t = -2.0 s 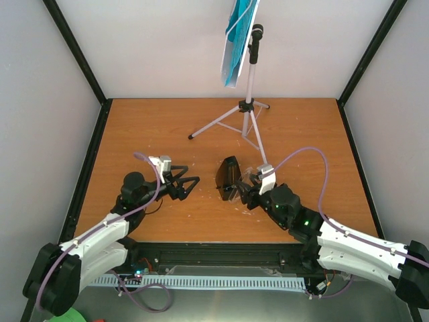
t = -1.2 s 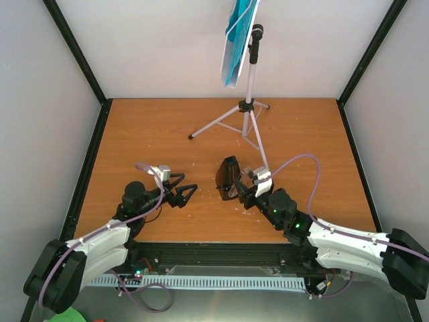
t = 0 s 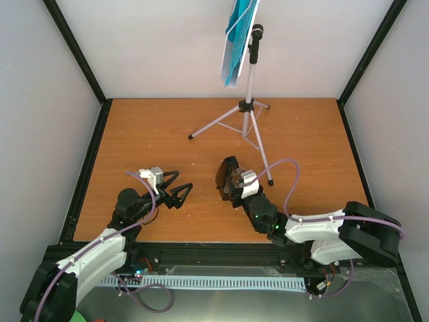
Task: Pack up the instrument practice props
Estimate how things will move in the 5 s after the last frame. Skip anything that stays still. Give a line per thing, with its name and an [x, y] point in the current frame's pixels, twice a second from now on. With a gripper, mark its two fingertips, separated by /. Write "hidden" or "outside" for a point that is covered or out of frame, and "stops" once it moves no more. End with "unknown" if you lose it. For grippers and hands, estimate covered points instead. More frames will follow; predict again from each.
robot's right gripper: [228, 177]/[242, 172] [228, 177]/[242, 172] [227, 176]/[241, 172] [226, 176]/[240, 172] [227, 177]/[241, 172] [228, 175]/[242, 171] [225, 176]/[239, 170] [224, 174]/[237, 169] [223, 174]/[236, 169] [219, 182]/[242, 171] [238, 179]/[262, 169]

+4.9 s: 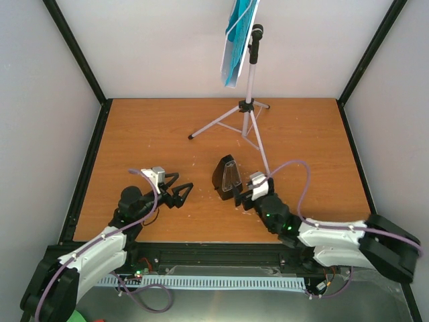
black metronome: [227, 178] [227, 178] [227, 178] [229, 180] [228, 179] [228, 178] [233, 181] [237, 184] [239, 186] [239, 190] [237, 189]
clear plastic metronome cover: [231, 176] [231, 177] [231, 177] [233, 179] [232, 177] [234, 176] [240, 178] [246, 180] stops
robot's left gripper: [178, 174]/[192, 184] [203, 141]/[218, 149] [224, 158]/[238, 173] [227, 159]/[237, 172] [229, 160]/[237, 171] [216, 167]/[234, 180] [230, 182]/[243, 196] [227, 167]/[238, 187] [242, 161]/[248, 183] [238, 175]/[243, 195] [236, 177]/[242, 192]
robot's right gripper: [232, 183]/[256, 172] [260, 166]/[283, 161] [261, 171]/[284, 164] [260, 171]/[283, 165] [261, 171]/[283, 165] [261, 171]/[284, 165] stops

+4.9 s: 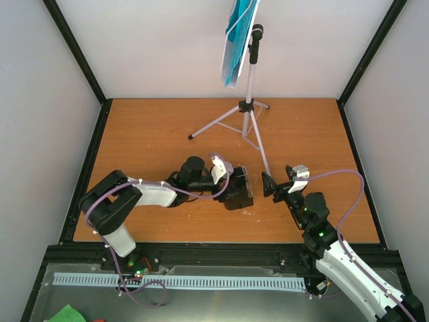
black metronome: [239, 190] [229, 184] [227, 180] [226, 178] [225, 177] [224, 178] [227, 185] [234, 199] [232, 202] [230, 215] [223, 214]
clear plastic metronome cover: [247, 183] [236, 172] [233, 165] [232, 163] [231, 162] [231, 163] [234, 171] [243, 188] [241, 190] [239, 205] [231, 208]
robot's left gripper: [237, 177]/[243, 192] [223, 171]/[233, 181] [217, 168]/[230, 171] [217, 167]/[230, 169] [217, 166]/[230, 168] [217, 166]/[230, 168] [223, 173]/[234, 184] [229, 184]/[240, 204] [192, 154]/[208, 166] [186, 139]/[200, 148] [179, 135]/[196, 147]
robot's right gripper: [264, 172]/[287, 167] [254, 178]/[274, 172] [228, 200]/[247, 192] [223, 196]/[242, 188] [223, 196]/[238, 190] [226, 194]/[230, 192] [228, 190]/[251, 181] [232, 187]/[245, 174] [226, 193]/[234, 177] [228, 207]/[237, 189] [218, 209]/[222, 194]

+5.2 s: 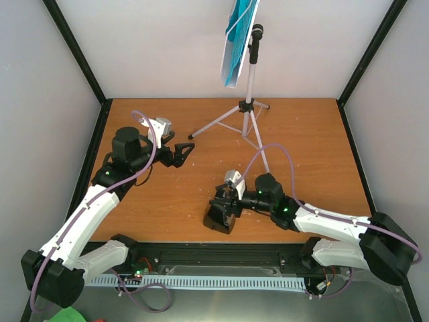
black metronome: [220, 213] [205, 203] [190, 193] [175, 183] stops
clear plastic metronome cover: [227, 209] [210, 200] [194, 190] [177, 180] stops
white tripod music stand: [245, 82] [245, 82] [245, 82] [245, 82] [248, 84] [256, 90] [272, 108] [280, 121] [279, 123] [277, 123] [246, 94]
blue sheet music page: [240, 35] [240, 35] [240, 35] [240, 35] [243, 36] [256, 41] [292, 62] [321, 81] [325, 86] [323, 85] [290, 51]
blue sheet music page: [234, 20] [234, 20] [234, 20] [234, 20] [237, 21] [248, 26] [256, 35] [253, 42] [244, 46] [237, 46] [203, 35]
robot's left gripper: [174, 134]/[193, 145] [135, 129]/[160, 132] [128, 130]/[155, 132] [123, 131]/[150, 130] [128, 131]/[154, 132] [129, 131]/[156, 133] [173, 138]/[190, 149] [230, 174]/[235, 188] [242, 182]/[243, 189] [242, 183]/[243, 185] [229, 158]/[231, 160]
robot's right gripper: [210, 201]/[216, 189] [175, 170]/[187, 162] [166, 167]/[190, 154] [250, 116]/[275, 115] [239, 81]/[253, 78] [254, 89]/[258, 88] [266, 121]/[270, 118] [256, 141]/[258, 138] [252, 146]/[254, 143] [250, 153]/[260, 134] [266, 153]/[288, 137]

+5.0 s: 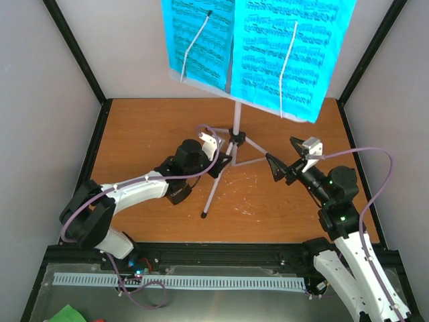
white tripod music stand: [243, 91] [238, 84] [233, 79] stops
blue sheet music page: [287, 48] [279, 41] [273, 36] stops
blue sheet music page: [200, 34] [194, 29] [190, 26] stops
robot's left gripper: [228, 155]/[230, 157] [213, 136]/[230, 144] [201, 126]/[220, 141] [208, 68]/[219, 85] [219, 57]/[231, 63] [218, 50]/[230, 56] [214, 48]/[227, 54] [215, 31]/[226, 38] [224, 15]/[233, 24] [226, 14]/[235, 23] [217, 4]/[229, 15]
robot's right gripper: [267, 153]/[290, 138] [276, 155]/[299, 150] [281, 144]/[298, 135] [284, 106]/[289, 99] [280, 71]/[286, 68] [273, 55]/[280, 55] [263, 51]/[271, 51] [255, 48]/[264, 48] stops

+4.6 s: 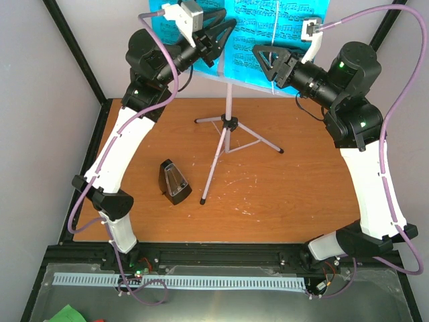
blue sheet music page: [273, 36] [273, 36] [273, 36] [278, 36] [281, 35] [282, 34] [282, 34] [282, 34] [282, 34] [282, 34] [269, 27]
robot's left gripper: [223, 11]/[232, 20] [216, 3]/[229, 15] [222, 5]/[234, 17] [229, 10]/[239, 23] [230, 20]/[240, 34] [219, 20]/[230, 32] [226, 28]/[236, 37] [236, 33]/[242, 40] [240, 37]/[241, 37] stops
robot's right gripper: [254, 49]/[262, 48] [254, 49]/[262, 48] [254, 49]/[261, 48] [254, 49]/[261, 48] [254, 50]/[261, 49] [255, 50]/[262, 49] [255, 50]/[262, 49] [255, 50]/[262, 48] [257, 50]/[261, 49] [258, 47]/[264, 44] [261, 43]/[262, 43]

